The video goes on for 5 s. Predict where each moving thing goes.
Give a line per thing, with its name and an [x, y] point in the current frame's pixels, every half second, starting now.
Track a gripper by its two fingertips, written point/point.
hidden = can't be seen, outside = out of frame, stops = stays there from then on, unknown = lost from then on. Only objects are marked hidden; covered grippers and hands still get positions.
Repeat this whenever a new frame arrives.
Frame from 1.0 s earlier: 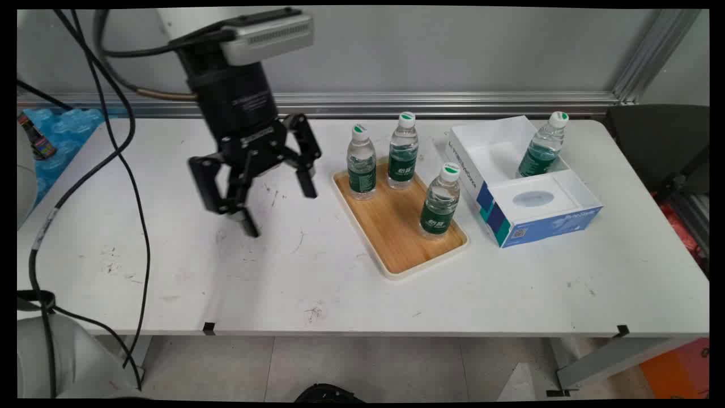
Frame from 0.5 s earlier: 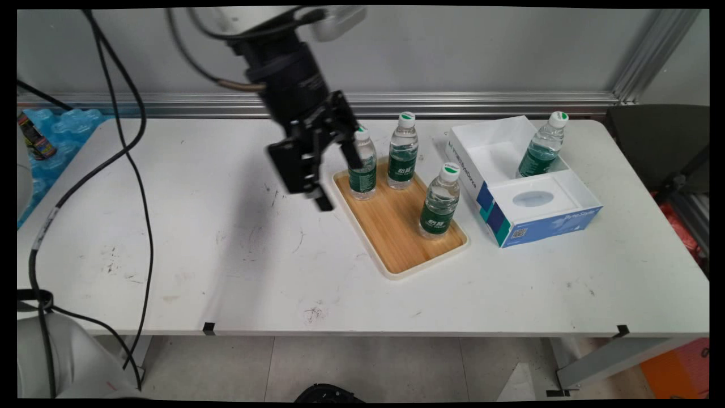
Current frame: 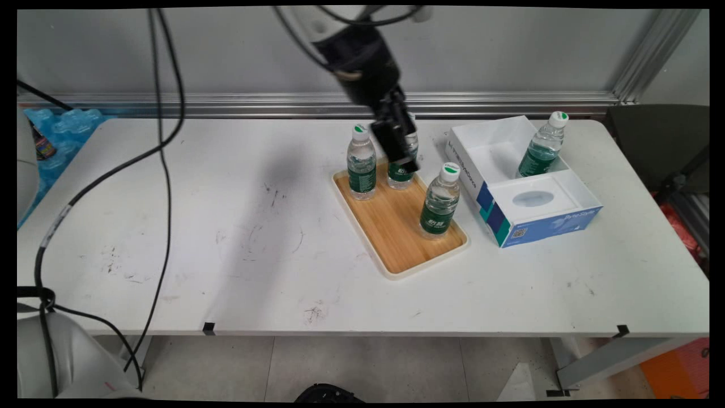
water bottle with green label: [540, 151] [540, 151] [540, 151] [540, 151] [540, 151] [542, 149] [550, 139] [561, 114] [557, 88] [523, 86] [468, 102]
black two-finger gripper: [412, 170]/[412, 135] [467, 160]/[457, 127] [505, 158]/[491, 128] [529, 160]/[514, 131] [545, 165]/[528, 136] [548, 158]/[535, 138] [557, 147]/[545, 128] [568, 123]/[555, 104] [561, 100]/[549, 80] [521, 98]/[514, 77] [463, 114]/[459, 91]

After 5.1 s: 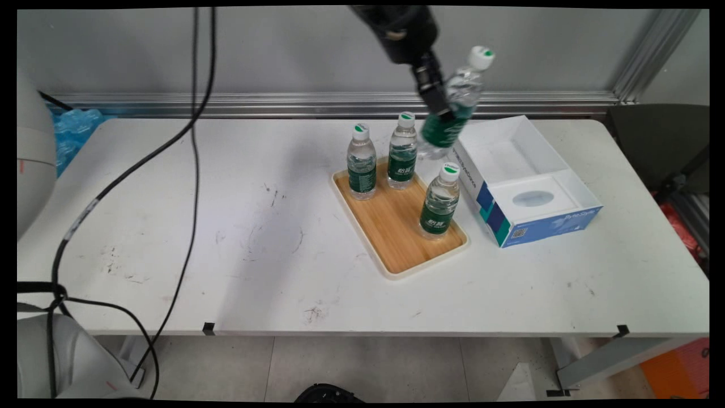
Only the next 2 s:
water bottle with green label: [453, 107] [402, 130] [383, 169] [393, 200] [410, 217]
black two-finger gripper: [447, 118]/[444, 95] [395, 141]/[400, 117] [373, 180]/[386, 156] [381, 209]/[398, 186] [400, 225]/[414, 202]

